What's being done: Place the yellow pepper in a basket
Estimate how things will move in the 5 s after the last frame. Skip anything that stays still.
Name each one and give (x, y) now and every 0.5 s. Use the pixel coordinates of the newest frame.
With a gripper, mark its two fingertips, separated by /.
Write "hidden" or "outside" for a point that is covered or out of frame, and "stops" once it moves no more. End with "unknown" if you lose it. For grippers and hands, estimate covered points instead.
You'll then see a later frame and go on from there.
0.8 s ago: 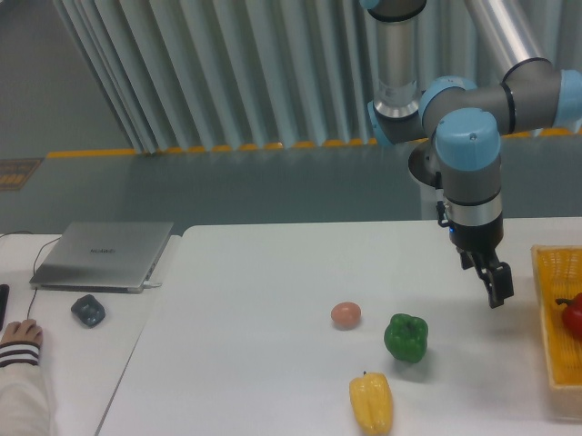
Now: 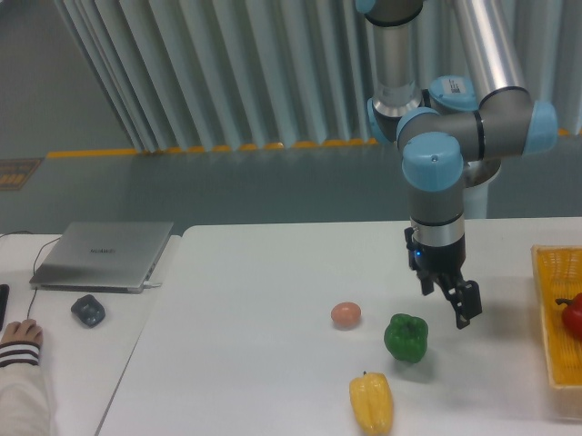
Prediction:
yellow bell pepper: (371, 402) (371, 402) (371, 402) (371, 402) (371, 402) (371, 402) (371, 400) (371, 398) (371, 391) (387, 362) (408, 336)
gripper: (464, 322)/(432, 293) (455, 329)/(410, 308) (440, 333)/(388, 322) (401, 357)/(350, 350) (398, 373)/(347, 367) (400, 381)/(349, 374) (399, 384)/(349, 378) (392, 390)/(356, 385) (386, 381)/(359, 377) (396, 354)/(369, 346) (425, 326)/(402, 313)

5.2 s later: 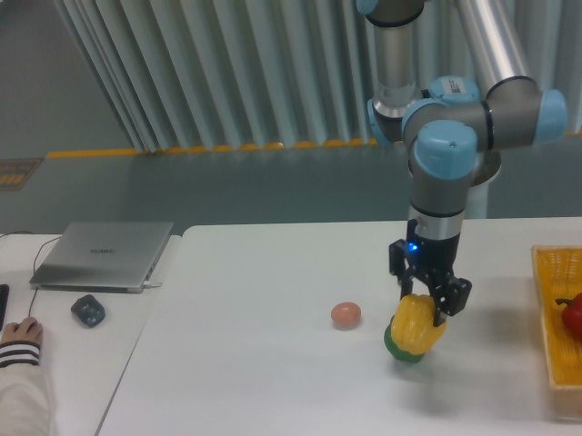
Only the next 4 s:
yellow bell pepper: (417, 324) (471, 298) hidden hidden hidden hidden hidden hidden hidden
gripper: (429, 322)/(408, 308) (488, 295)/(473, 277) (565, 280)/(552, 262) outside outside outside outside outside (574, 307)/(557, 268)

